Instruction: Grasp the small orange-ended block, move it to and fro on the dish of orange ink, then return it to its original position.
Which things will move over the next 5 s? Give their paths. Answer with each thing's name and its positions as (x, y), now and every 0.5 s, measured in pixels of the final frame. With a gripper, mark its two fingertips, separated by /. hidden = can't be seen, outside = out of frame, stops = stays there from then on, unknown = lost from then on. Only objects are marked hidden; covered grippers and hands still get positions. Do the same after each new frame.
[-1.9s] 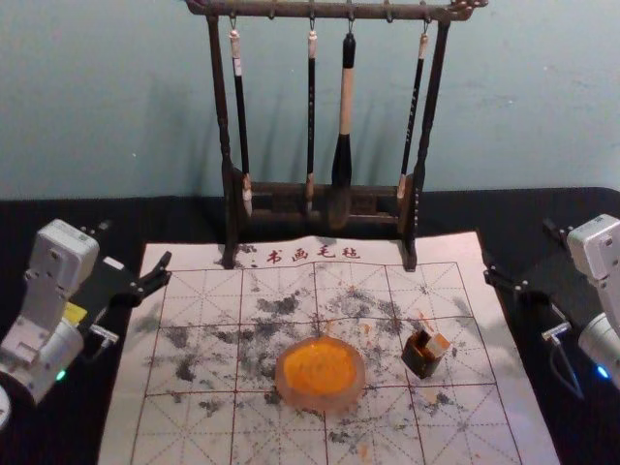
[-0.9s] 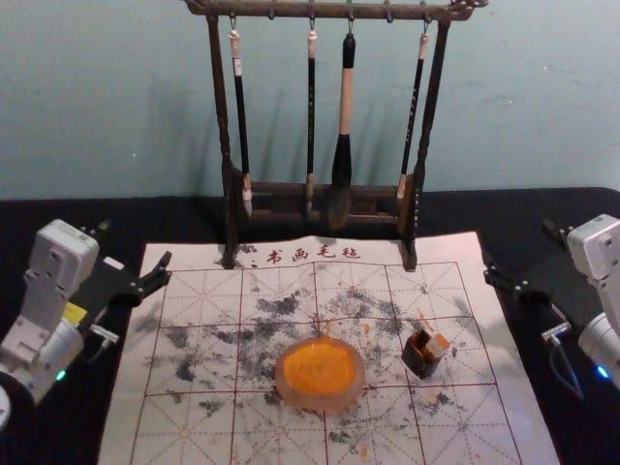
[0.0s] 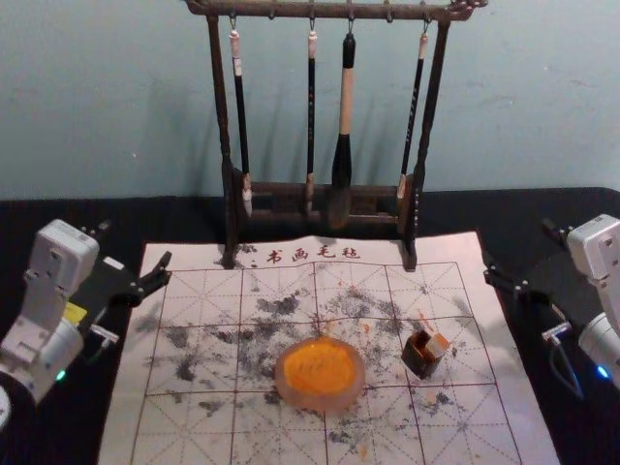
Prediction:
robot's right gripper: (488, 252)/(544, 221) (490, 245)/(546, 216) (485, 273)/(537, 239) (466, 331)/(512, 288) (446, 363)/(486, 316) (435, 360)/(472, 314) (430, 364)/(466, 318) (428, 360)/(464, 316) (427, 361)/(463, 317) (427, 360)/(463, 317) (433, 351)/(454, 325)

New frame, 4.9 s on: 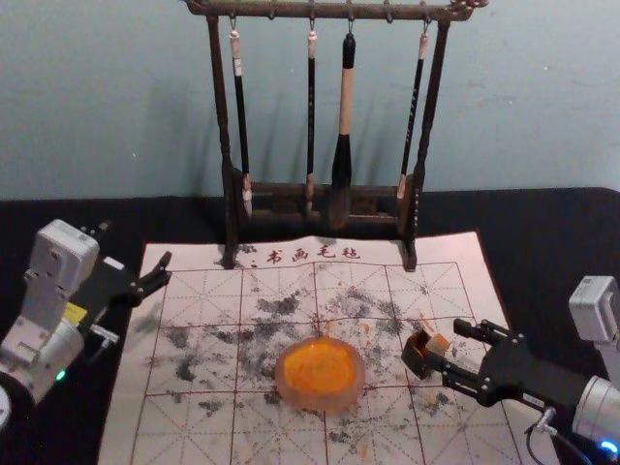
small orange-ended block: (429, 352) (429, 352) (429, 351) (429, 350) (431, 346) (437, 336) (432, 312) (405, 322) (373, 341) (341, 359) (331, 365)
robot's right gripper: (431, 353)/(456, 322) (442, 343)/(450, 333) (446, 341)/(449, 336) (444, 342)/(448, 337) (444, 338)/(447, 333) (453, 326)/(457, 322) (451, 304)/(455, 299) (403, 290)/(406, 284) (367, 317)/(370, 311) (348, 346)/(350, 340) (337, 356)/(339, 349)

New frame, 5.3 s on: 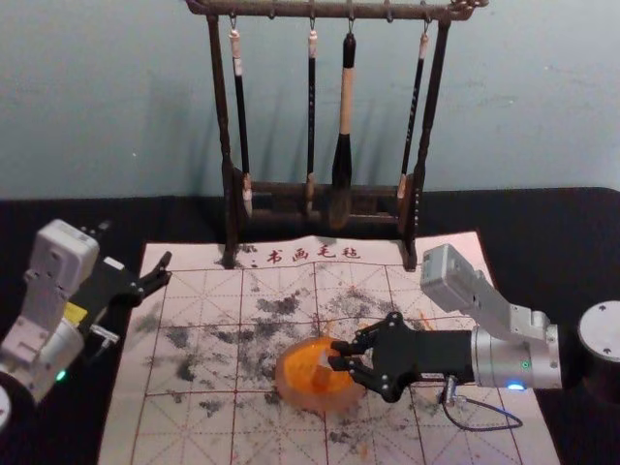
small orange-ended block: (325, 367) (323, 354) (336, 348) (342, 361) (330, 370) (319, 369) (326, 356) (333, 343) (335, 356) (324, 367) (328, 364)
robot's right gripper: (332, 355)/(333, 348) (329, 341)/(330, 334) (347, 333)/(348, 327) (349, 353)/(350, 346) (336, 361)/(337, 354) (324, 360)/(325, 353) (324, 342)/(325, 336) (339, 332)/(340, 325) (344, 348)/(346, 341) (330, 360)/(331, 353) (326, 345)/(328, 339)

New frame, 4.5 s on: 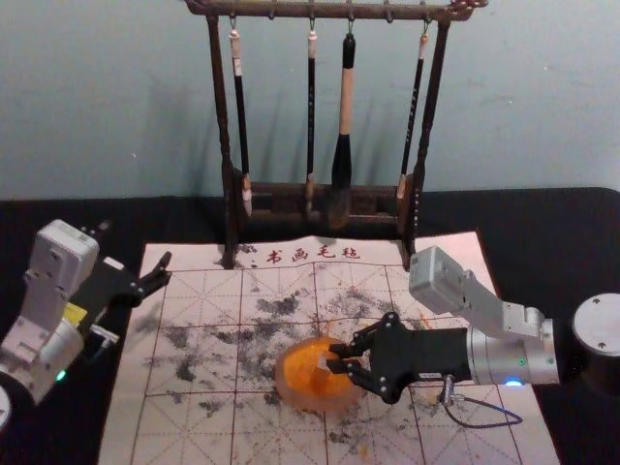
small orange-ended block: (324, 367) (328, 364) (333, 361) (332, 359) (321, 361) (322, 361) (333, 360) (332, 359) (323, 359) (333, 349) (328, 354)
robot's right gripper: (330, 360)/(331, 353) (326, 345)/(328, 339) (335, 338)/(336, 332) (342, 355)/(343, 348) (325, 362)/(326, 355) (328, 342)/(330, 336) (343, 342)/(344, 335) (337, 360)/(339, 353) (328, 349)/(329, 342) (341, 340)/(342, 333) (335, 345)/(337, 338)

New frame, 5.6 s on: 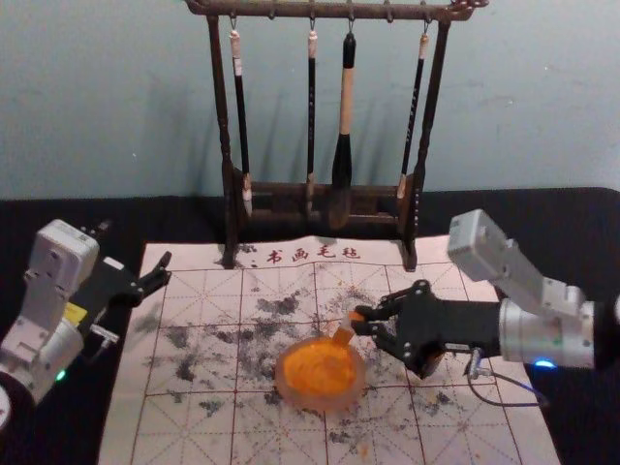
small orange-ended block: (346, 331) (394, 316) (434, 309) (438, 327) (436, 338) (434, 343) (431, 347) stops
robot's right gripper: (356, 319)/(358, 312) (410, 296)/(412, 290) (448, 299)/(451, 293) (451, 319)/(454, 313) (449, 329)/(452, 323) (448, 333)/(451, 327) (442, 338)/(445, 333) (438, 340)/(440, 334) (436, 339)/(439, 334) (437, 340)/(440, 334) (429, 349)/(441, 325)

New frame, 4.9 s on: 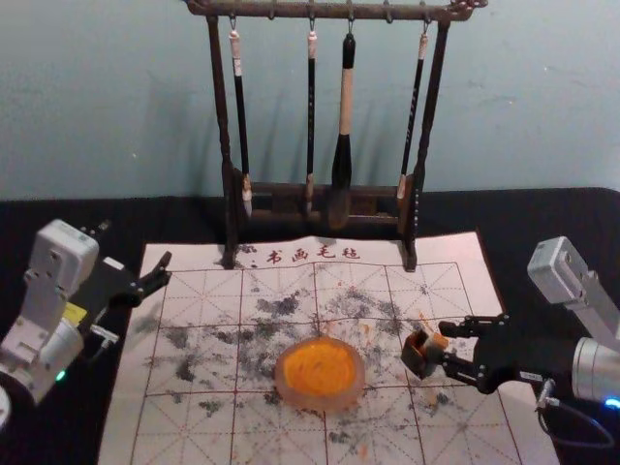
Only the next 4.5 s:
robot's right gripper: (430, 347)/(441, 327) (424, 359)/(446, 316) (422, 343)/(453, 293) (471, 259)/(529, 221) (484, 304)/(541, 273) stops

